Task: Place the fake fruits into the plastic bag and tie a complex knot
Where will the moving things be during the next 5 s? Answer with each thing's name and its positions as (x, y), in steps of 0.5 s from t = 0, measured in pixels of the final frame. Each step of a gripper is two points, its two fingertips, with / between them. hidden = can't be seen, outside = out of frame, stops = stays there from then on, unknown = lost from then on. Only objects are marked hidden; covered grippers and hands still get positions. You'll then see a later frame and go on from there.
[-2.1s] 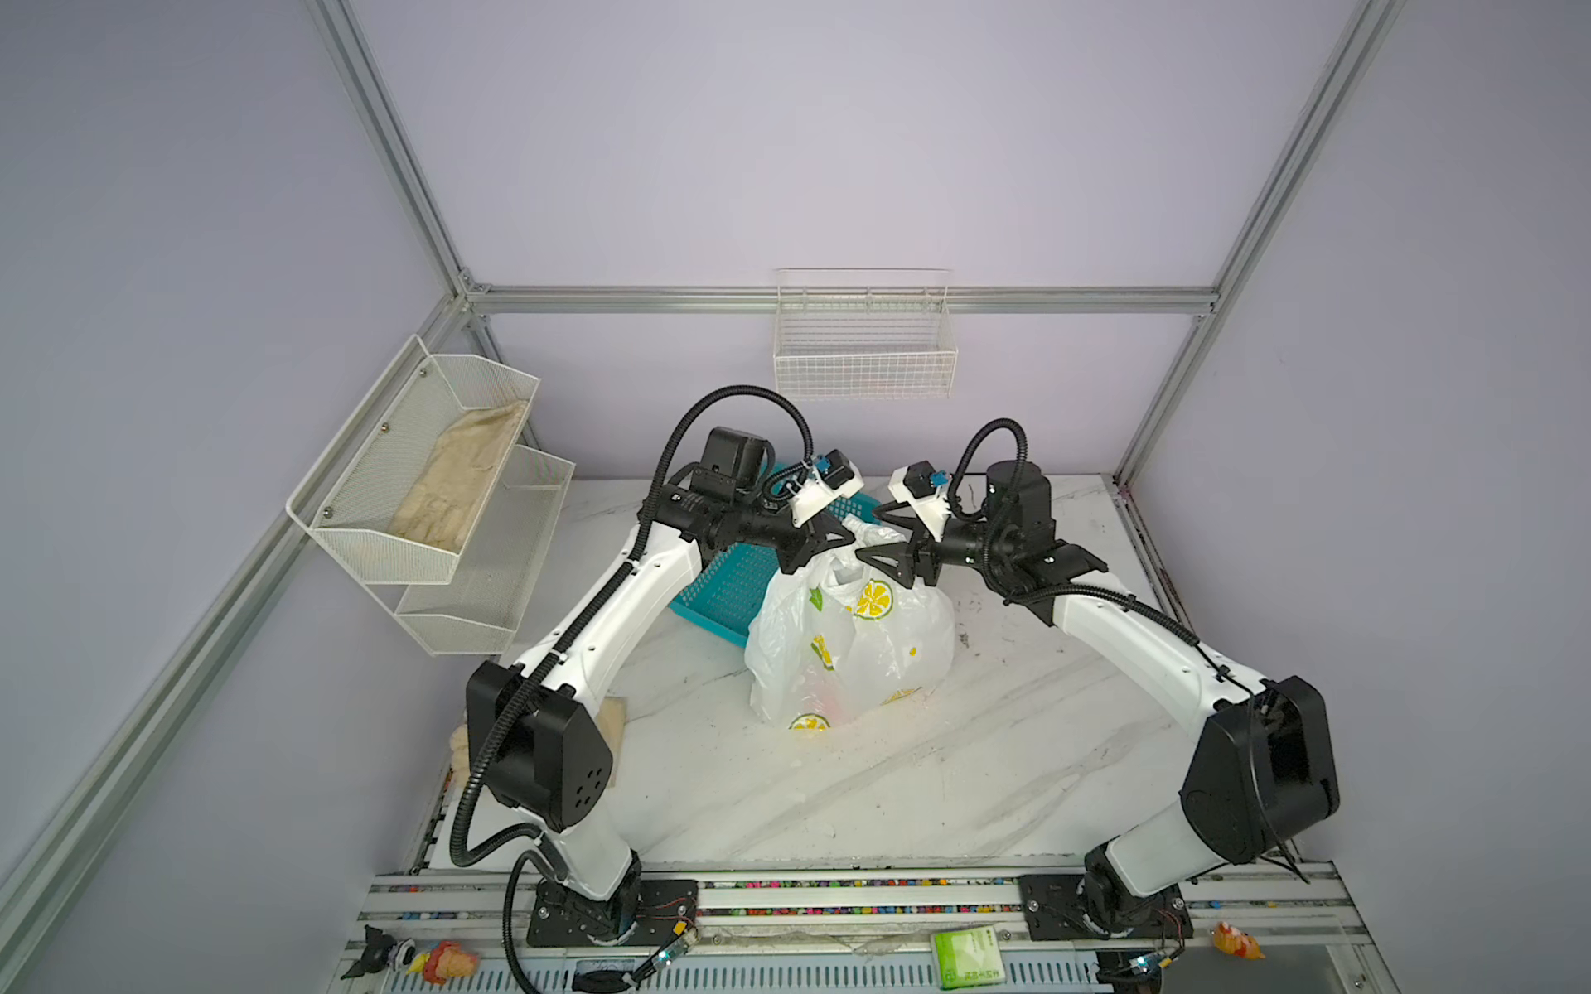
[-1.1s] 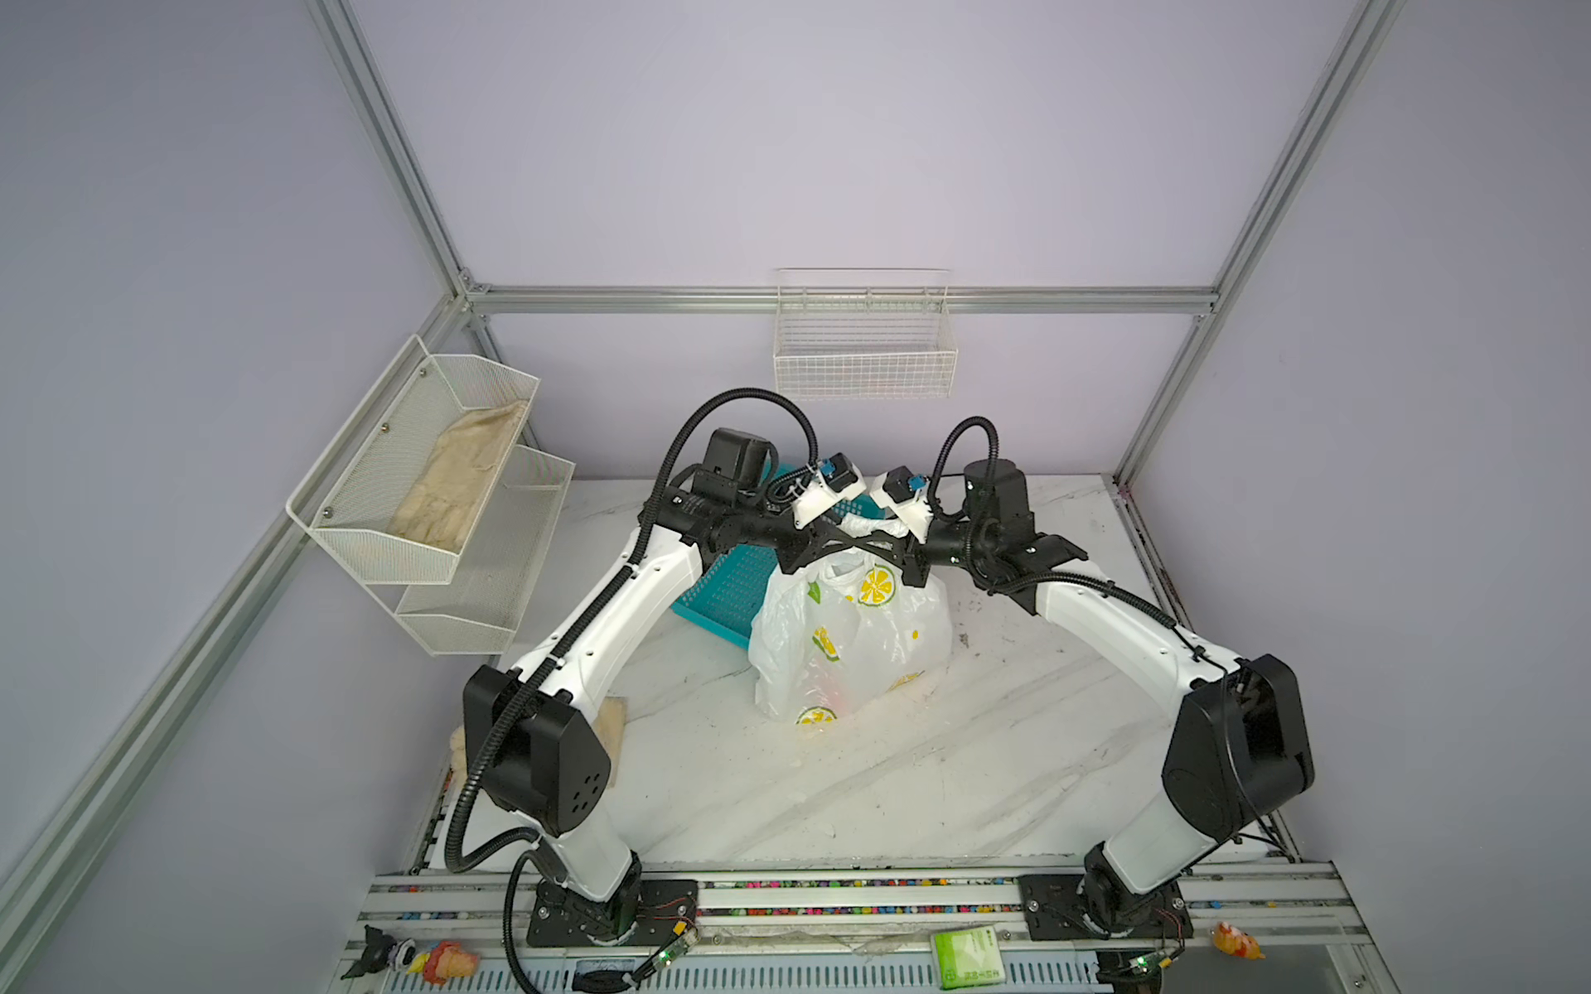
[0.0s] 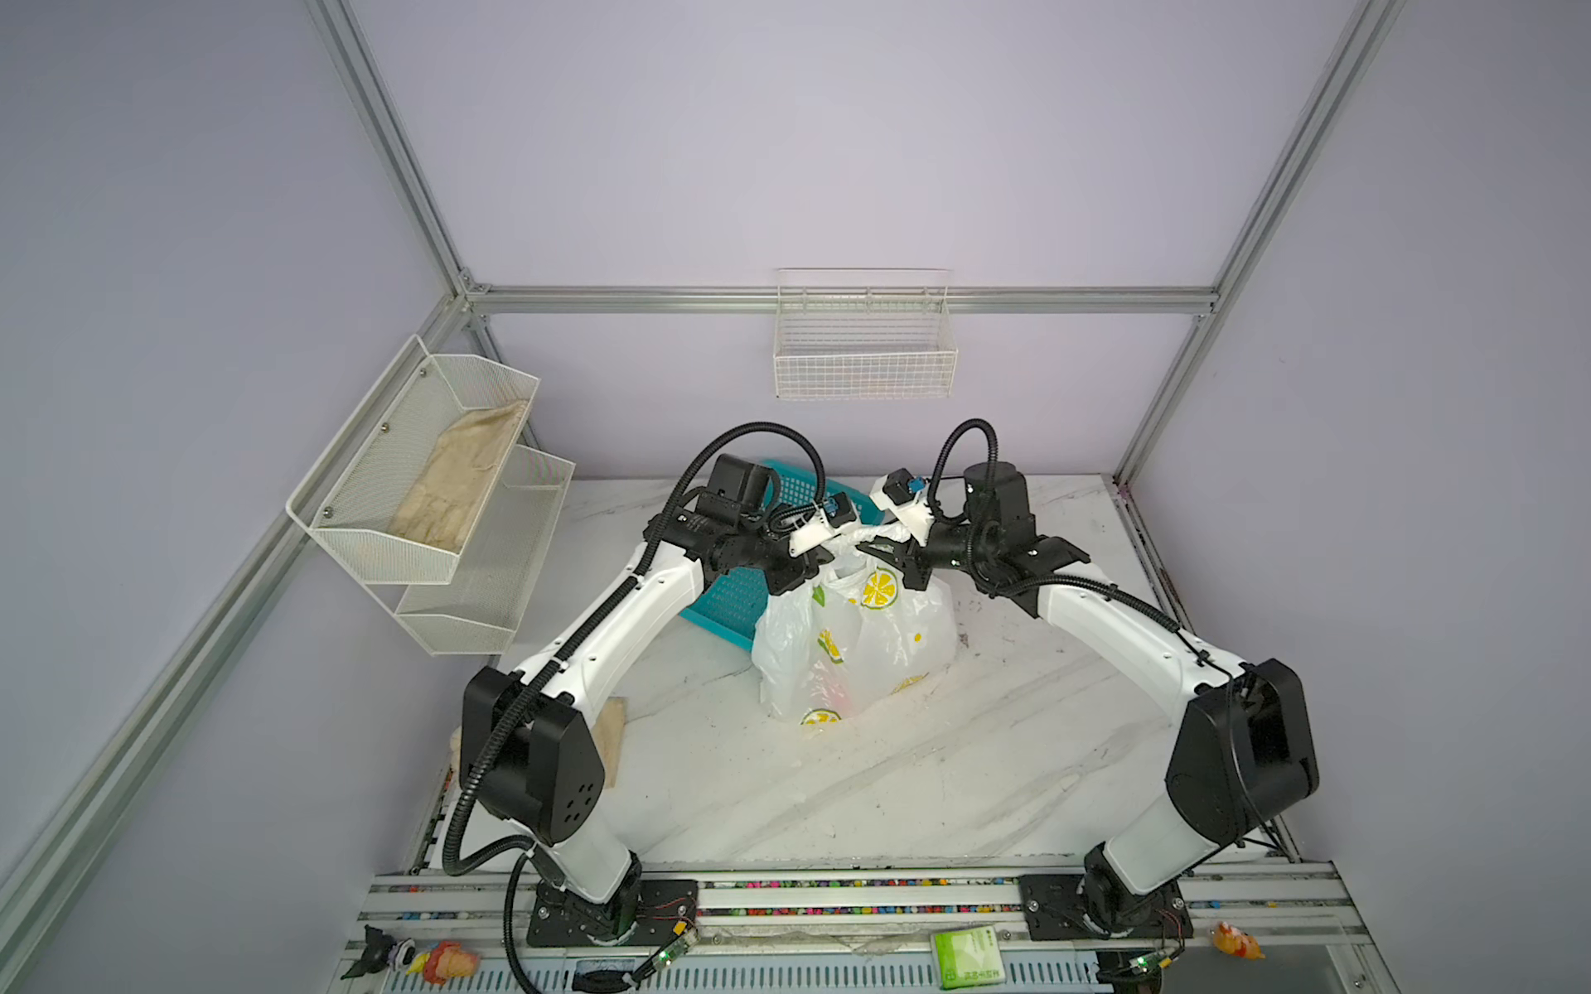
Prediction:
robot's left gripper: (832, 557)/(832, 558) (828, 550)/(829, 551) (835, 553)/(835, 554) (839, 535)/(840, 536) (849, 532)/(849, 533) (898, 566)/(899, 566) (914, 592)/(923, 603) (865, 556)/(895, 594) (854, 589)/(867, 603) (872, 619)/(882, 629) (888, 630)/(900, 644)
robot's right gripper: (858, 542)/(858, 542) (863, 540)/(863, 539) (858, 534)/(858, 534) (856, 539)/(856, 539) (844, 532)/(845, 532) (872, 541)/(873, 541) (891, 561)/(891, 561) (888, 562)/(888, 562) (888, 560)/(888, 560) (881, 564)/(881, 563) (877, 572)/(877, 572)

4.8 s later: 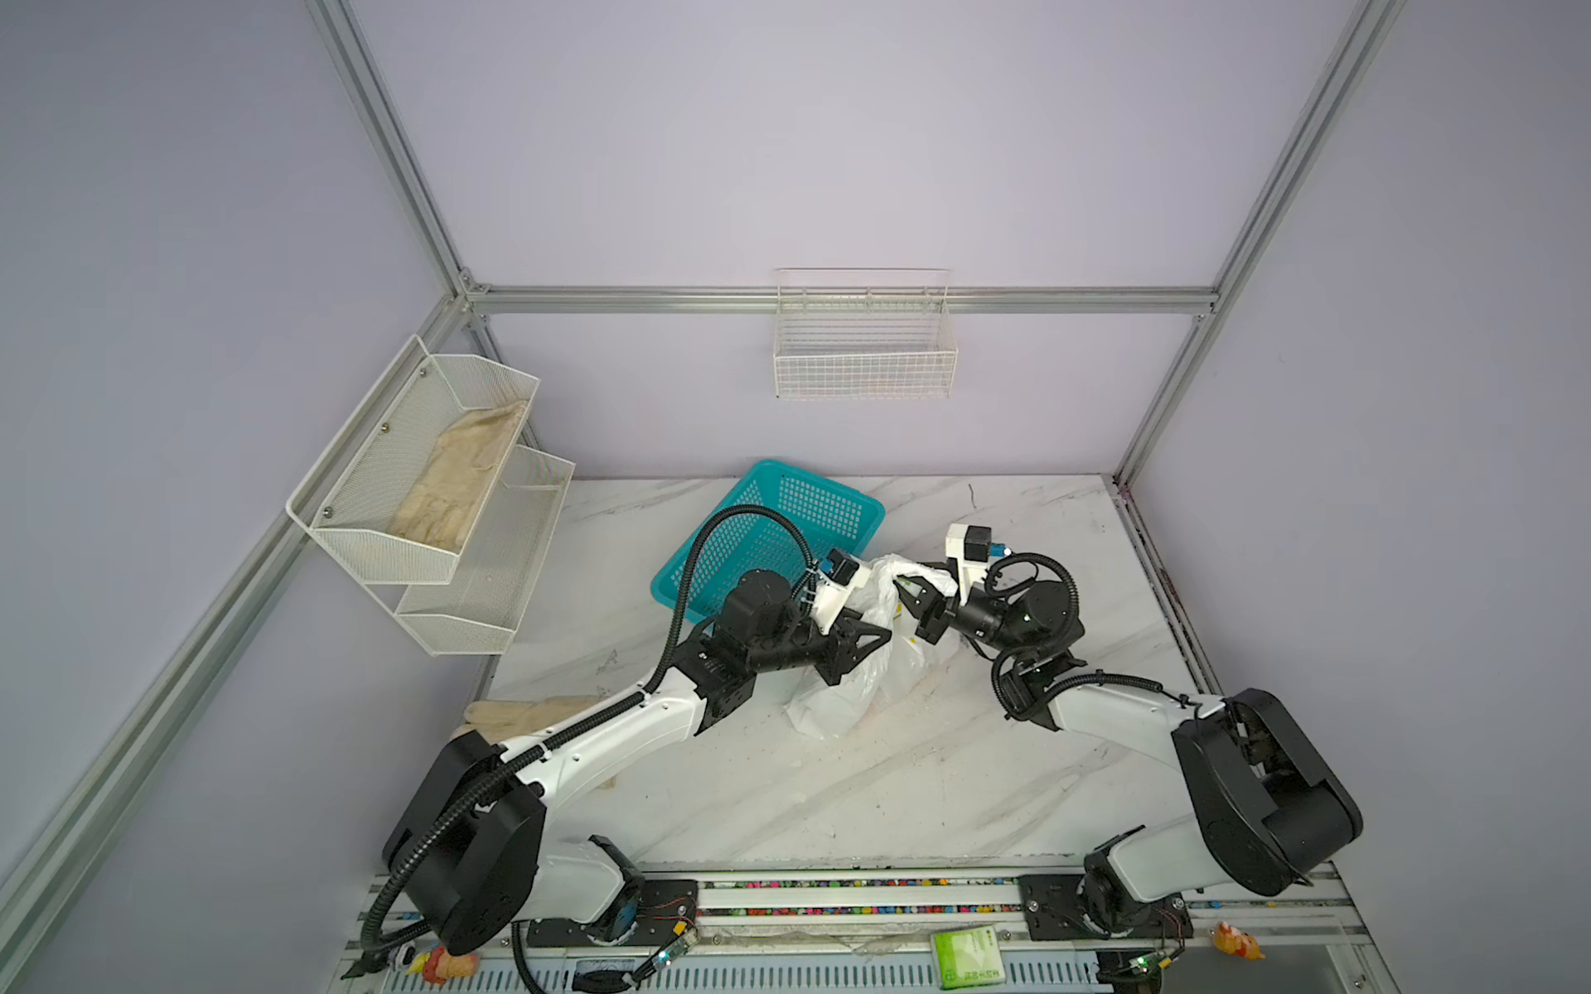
robot's left gripper: (883, 627)/(891, 636) (862, 616)/(887, 647) (788, 583)/(809, 612) (819, 559)/(828, 596) (834, 579)/(836, 597) (844, 584)/(844, 586) (860, 610)/(861, 611) (875, 612)/(878, 620) (889, 624)/(893, 635) (875, 620)/(883, 635) (846, 603)/(860, 622)

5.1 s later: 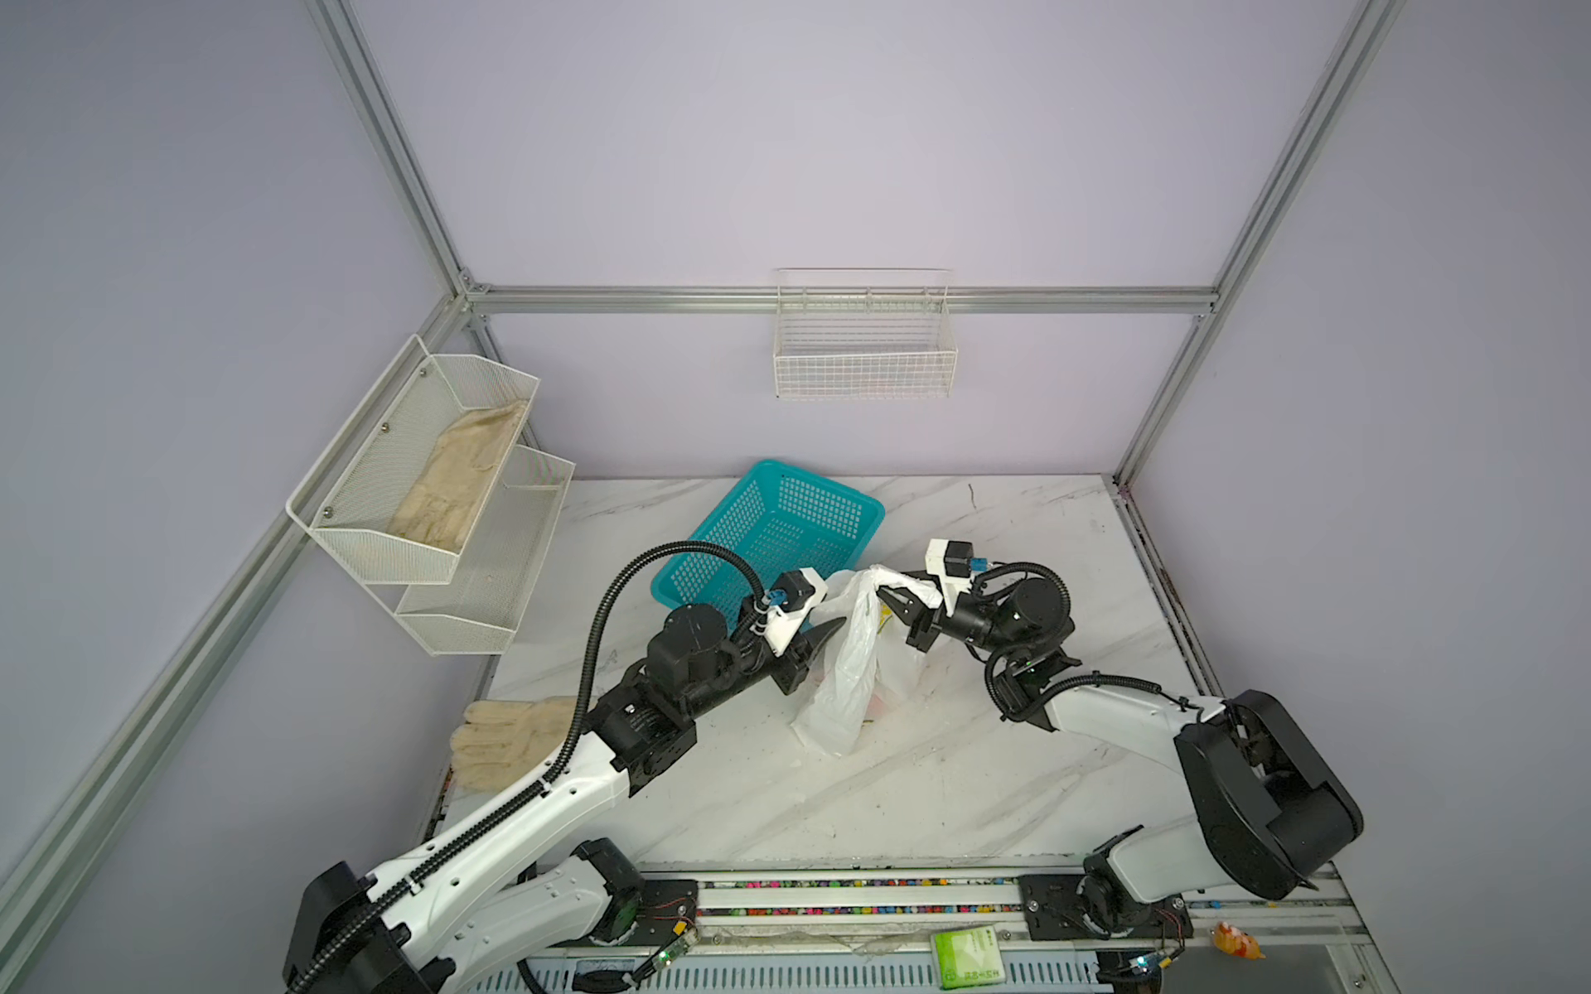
robot's left gripper: (827, 597)/(844, 619) (811, 602)/(831, 631) (835, 602)/(851, 630) (855, 623)/(859, 630) (870, 624)/(873, 629) (870, 609)/(873, 614) (872, 599)/(881, 613) (851, 585)/(871, 612) (813, 599)/(840, 635) (785, 580)/(800, 607) (815, 591)/(822, 620)

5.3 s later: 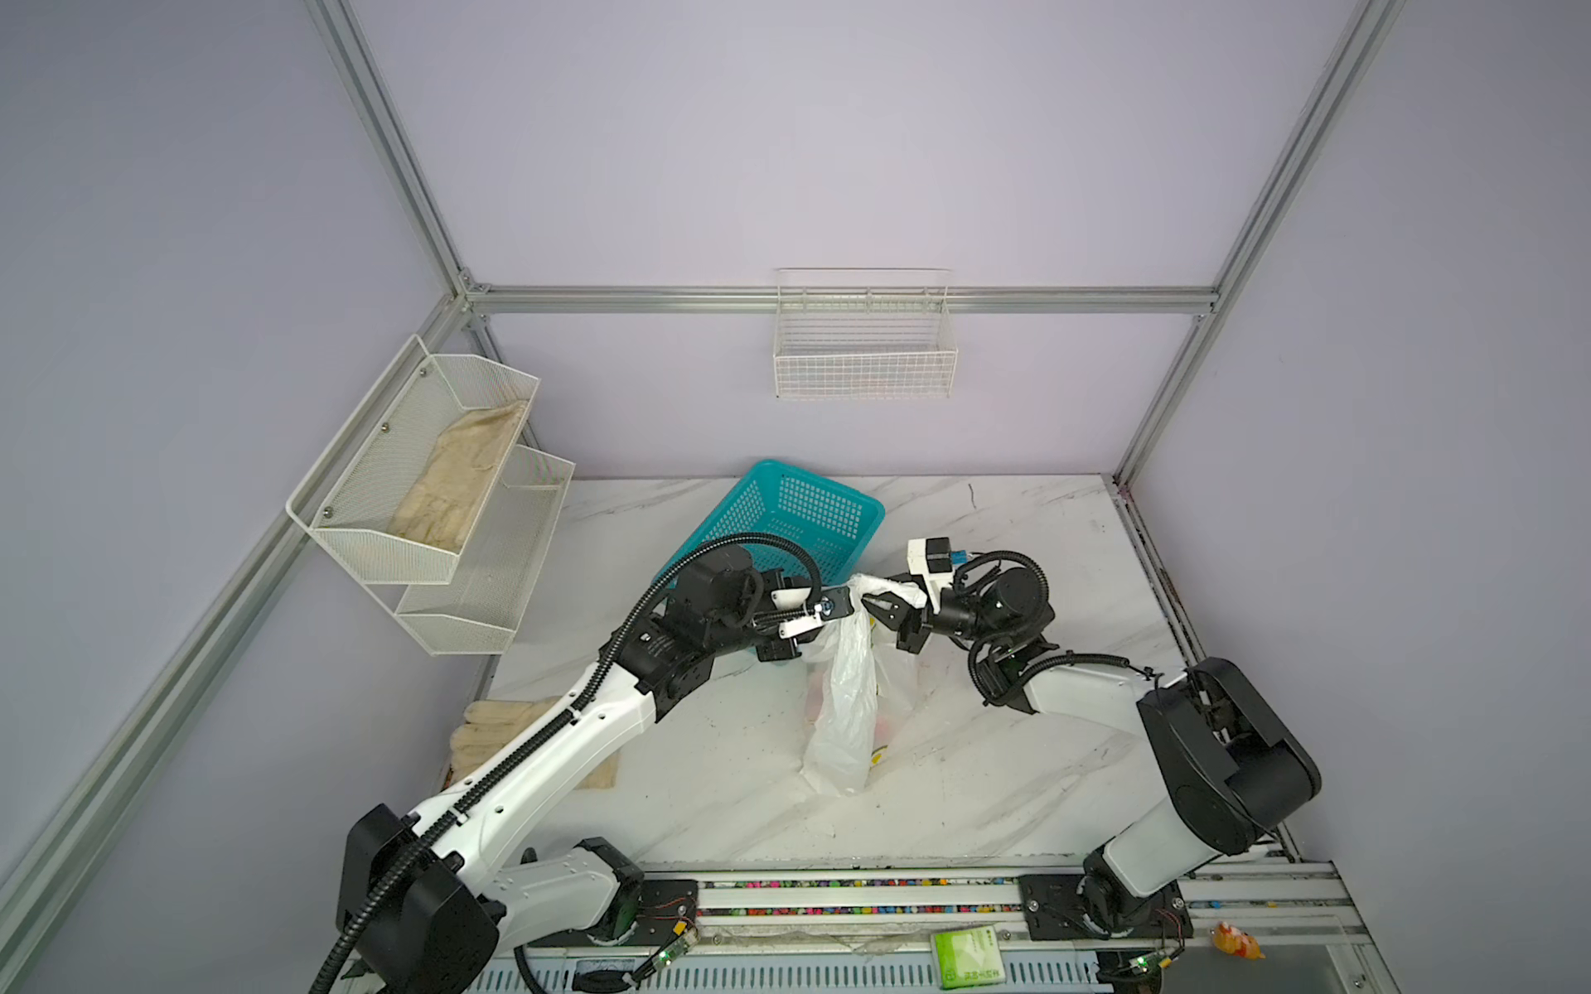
white plastic bag with lemon print: (853, 683) (853, 683) (853, 682) (853, 679) (853, 676) (854, 673) (855, 670) (856, 668) (857, 665) (851, 657) (850, 643)
robot's left gripper: (826, 588)/(832, 613) (835, 589)/(837, 600) (834, 596)/(835, 597) (825, 590)/(825, 591) (819, 585)/(819, 586) (819, 585)/(819, 586) (819, 585)/(820, 586) (816, 583)/(817, 584) (806, 573)/(807, 574) (785, 564)/(785, 565) (754, 559)/(754, 560)
robot's right gripper: (847, 591)/(847, 591) (847, 590)/(847, 589) (846, 589)/(847, 589) (848, 591)/(854, 569) (887, 591)/(910, 556) (883, 594)/(901, 564) (886, 581)/(897, 560) (896, 581)/(896, 580) (904, 590)/(904, 590) (911, 591)/(911, 591) (932, 587)/(932, 587)

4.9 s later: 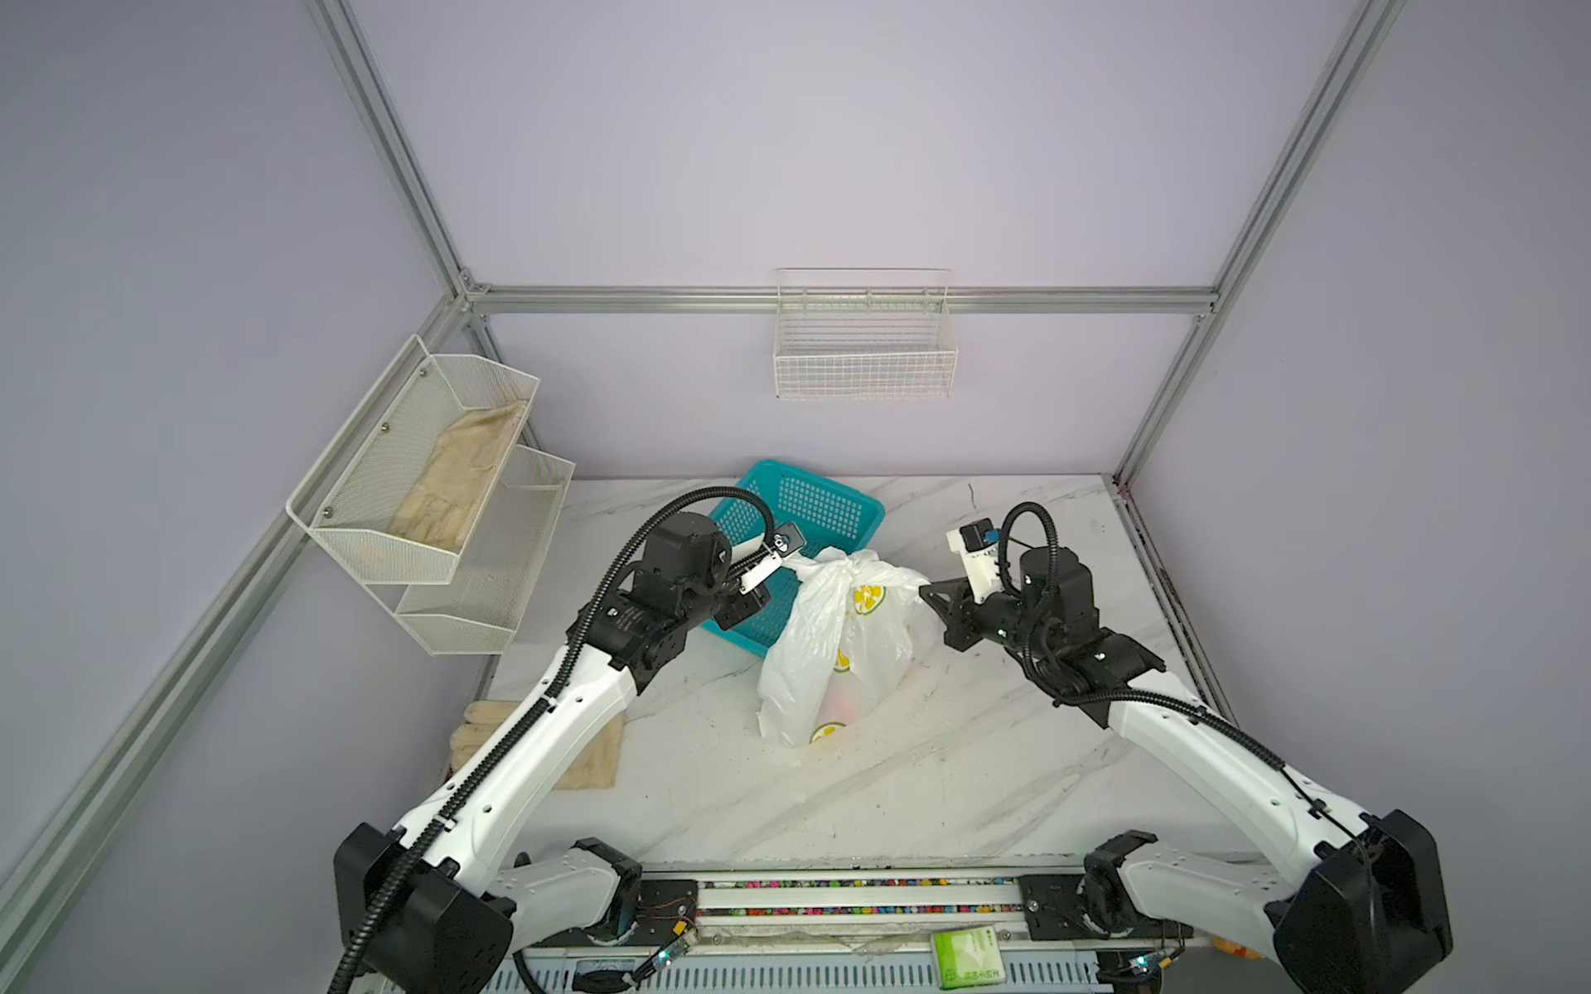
white plastic bag with lemon print: (840, 644) (878, 642) (880, 647) (880, 649) (880, 650) (885, 652) (912, 651) (945, 647) stops
robot's left gripper: (759, 558)/(760, 559) (722, 576)/(723, 577) (770, 565)/(791, 620) (824, 563)/(831, 590) (810, 585)/(810, 586) (781, 621)/(782, 622) (754, 631)/(755, 632) (709, 561)/(751, 578) (577, 568)/(647, 555) (572, 610)/(635, 597) (601, 616)/(661, 610)
robot's right gripper: (926, 588)/(926, 588) (963, 589)/(963, 589) (957, 591)/(957, 591) (955, 587)/(955, 587) (968, 579)/(968, 579) (1011, 616)/(1011, 616) (1046, 618)/(1046, 618) (1041, 532)/(1084, 537) (1051, 498)/(1113, 515) (1035, 568)/(1094, 576) (1032, 568)/(1092, 573)

